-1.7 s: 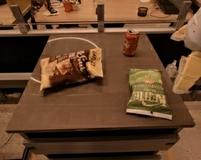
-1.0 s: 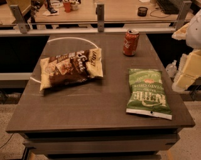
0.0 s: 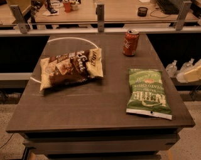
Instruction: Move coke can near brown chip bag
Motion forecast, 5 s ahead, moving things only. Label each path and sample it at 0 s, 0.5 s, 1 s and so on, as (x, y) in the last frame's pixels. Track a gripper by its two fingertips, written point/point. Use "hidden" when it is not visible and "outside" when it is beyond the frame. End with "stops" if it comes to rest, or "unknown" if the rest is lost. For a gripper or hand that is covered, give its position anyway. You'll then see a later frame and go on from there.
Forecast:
white gripper with yellow fingers: (178, 78)/(200, 39) (169, 67)/(200, 37) (163, 61)/(198, 37) (159, 59)/(195, 37) (155, 57)/(191, 38) (151, 54)/(187, 38) (145, 53)/(178, 39) (139, 54)/(168, 41) (136, 58)/(162, 44) (134, 55)/(159, 41) (131, 54)/(155, 40)

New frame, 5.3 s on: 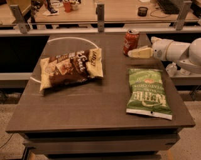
red coke can: (131, 42) (130, 42) (130, 42) (128, 41) (126, 39) (123, 39) (117, 42) (117, 43) (112, 45) (106, 51) (102, 56)
brown chip bag: (72, 69) (72, 69) (72, 69) (72, 69) (72, 69) (72, 69) (72, 69) (72, 69) (72, 69) (70, 69) (66, 69)
white gripper with yellow fingers: (129, 54)/(152, 39) (123, 52)/(144, 38) (117, 50)/(135, 37) (116, 46)/(130, 35) (116, 42)/(125, 34) (114, 41)/(120, 34) (108, 44)/(114, 37) (108, 45)/(114, 37) (104, 47)/(109, 39) (98, 53)/(103, 45) (93, 58)/(98, 50)

